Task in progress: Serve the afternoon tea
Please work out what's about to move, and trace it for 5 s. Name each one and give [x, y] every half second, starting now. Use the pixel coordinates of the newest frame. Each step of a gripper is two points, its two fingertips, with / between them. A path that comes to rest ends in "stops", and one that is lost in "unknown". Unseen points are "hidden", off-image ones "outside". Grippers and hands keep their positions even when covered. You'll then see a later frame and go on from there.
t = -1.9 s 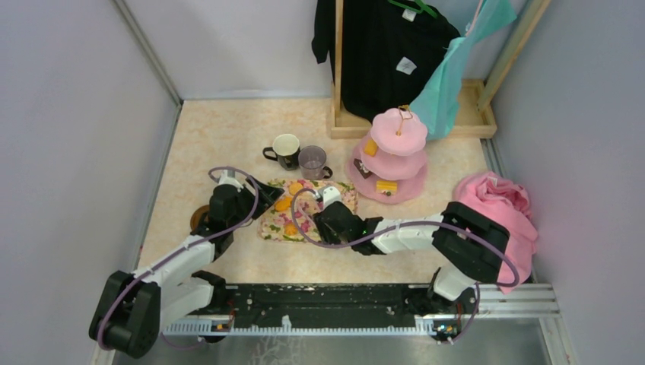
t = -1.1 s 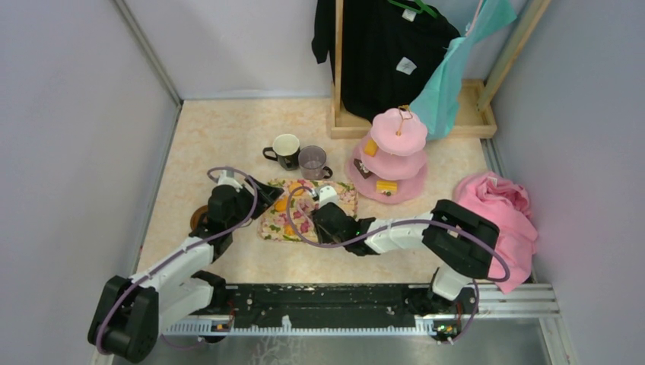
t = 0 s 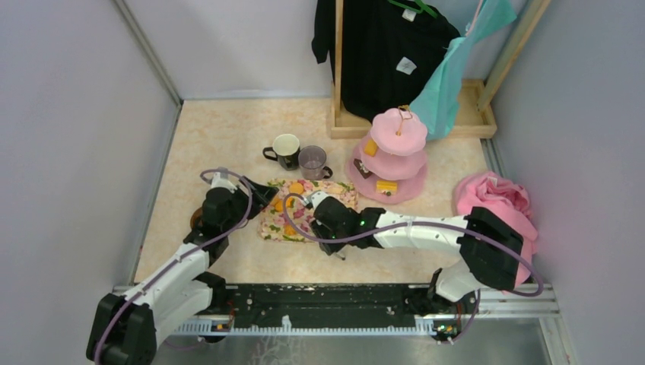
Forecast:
pink-tipped metal tongs: [322, 233] [314, 235] [306, 237] [309, 240] [311, 243] [310, 246] [310, 247] [312, 240] [317, 227] [321, 222] [325, 219]
robot's left gripper: [265, 199]/[277, 188] [264, 201]/[276, 191] [265, 202]/[276, 192] [265, 202]/[276, 192] [265, 204]/[276, 193] [265, 204]/[276, 194] [266, 204]/[276, 194] [266, 204]/[277, 194] [271, 208]/[280, 202] [279, 219]/[279, 219] [285, 228]/[285, 228]
robot's right gripper: [322, 246]/[327, 242] [313, 246]/[319, 241] [310, 246]/[317, 240] [311, 248]/[319, 242] [313, 249]/[320, 242] [314, 248]/[321, 241] [316, 245]/[321, 239] [318, 242]/[319, 241] [324, 228]/[324, 227] [333, 217]/[333, 217] [335, 218]/[335, 218]

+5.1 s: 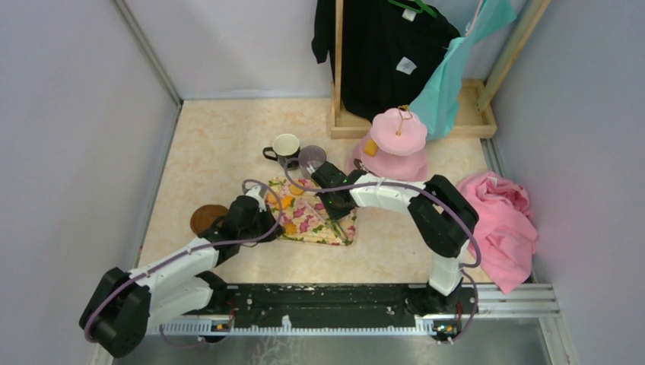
orange flower-shaped cookie: [290, 228] [292, 225] [295, 219] stops
robot's left gripper: [285, 230]/[285, 230] [289, 231]/[289, 231] [295, 224]/[295, 224] [294, 221]/[296, 221] [278, 203]/[292, 201] [269, 198]/[286, 194] [263, 194]/[280, 190] [262, 195]/[279, 190] [262, 194]/[279, 189] stops
robot's right gripper: [335, 219]/[335, 218] [331, 218]/[334, 216] [332, 216]/[340, 213] [335, 202]/[344, 198] [329, 190]/[351, 183] [325, 209]/[344, 200] [322, 222]/[340, 213] [323, 216]/[329, 214] [329, 222]/[334, 219] [323, 230]/[331, 224] [318, 239]/[327, 233]

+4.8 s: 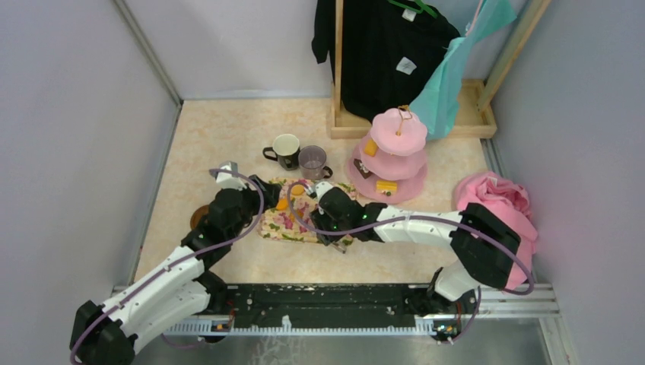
pink-tipped metal tongs: [324, 227] [321, 231] [318, 234] [315, 237] [311, 236] [308, 236] [306, 234] stops
robot's right gripper: [318, 236]/[327, 230] [314, 238]/[324, 231] [313, 239]/[325, 230] [309, 242]/[321, 233] [307, 243]/[318, 234] [304, 245]/[315, 236] [302, 244]/[312, 235] [301, 240]/[311, 231] stops

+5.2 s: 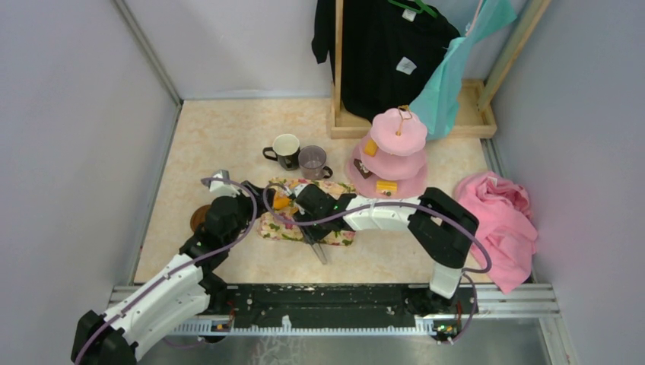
pink-tipped metal tongs: [309, 235] [327, 227] [344, 218] [354, 211] [358, 204] [353, 216] [342, 221] [335, 217] stops
robot's left gripper: [258, 196]/[273, 189] [258, 197]/[273, 189] [261, 197]/[276, 190] [264, 196]/[279, 190] [265, 197]/[280, 191] [268, 199]/[283, 193] [273, 201]/[288, 196] [275, 203]/[290, 198] [276, 203]/[291, 198] [273, 203]/[288, 197] [270, 206]/[289, 199]
robot's right gripper: [308, 239]/[315, 233] [320, 235]/[327, 230] [339, 217]/[347, 213] [347, 207]/[355, 204] [353, 204]/[358, 202] [350, 221]/[354, 219] [337, 228]/[344, 225] [332, 221]/[343, 217] [333, 220]/[345, 215] [336, 215]/[350, 209] [323, 216]/[344, 207]

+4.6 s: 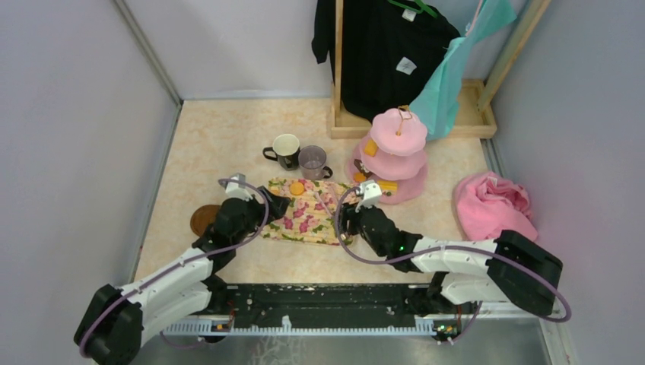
pink-tipped metal tongs: [331, 215] [331, 215] [331, 215] [330, 215] [328, 214] [326, 215] [319, 216] [311, 218] [303, 215] stops
robot's right gripper: [334, 211]/[350, 206] [326, 219]/[347, 211] [326, 219]/[347, 211] [328, 217]/[343, 211] [330, 219]/[337, 215] [327, 223]/[333, 220] [317, 220]/[323, 216] [307, 230]/[315, 225] [299, 230]/[310, 223] [296, 228]/[308, 221] [295, 225]/[305, 219]

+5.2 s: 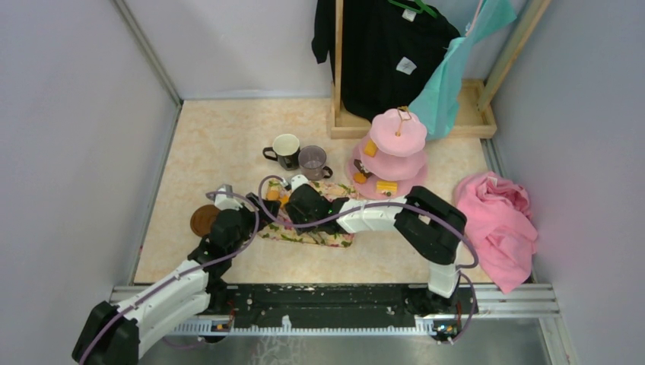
pink-tipped metal tongs: [300, 214] [297, 214] [293, 214] [291, 217] [298, 224] [304, 228] [306, 229] [306, 229] [308, 229] stops
robot's left gripper: [261, 211]/[278, 201] [261, 214]/[278, 204] [257, 215]/[275, 203] [259, 215]/[276, 204] [259, 215]/[277, 204] [262, 216]/[281, 206] [268, 219]/[286, 211] [271, 221]/[287, 214] stops
robot's right gripper: [295, 225]/[305, 219] [291, 226]/[303, 219] [285, 220]/[298, 214] [288, 217]/[292, 215] [296, 221]/[299, 220] [292, 229]/[306, 221] [298, 240]/[321, 224] [300, 246]/[323, 230] [295, 247]/[318, 233] [299, 244]/[320, 232] [308, 241]/[326, 232]

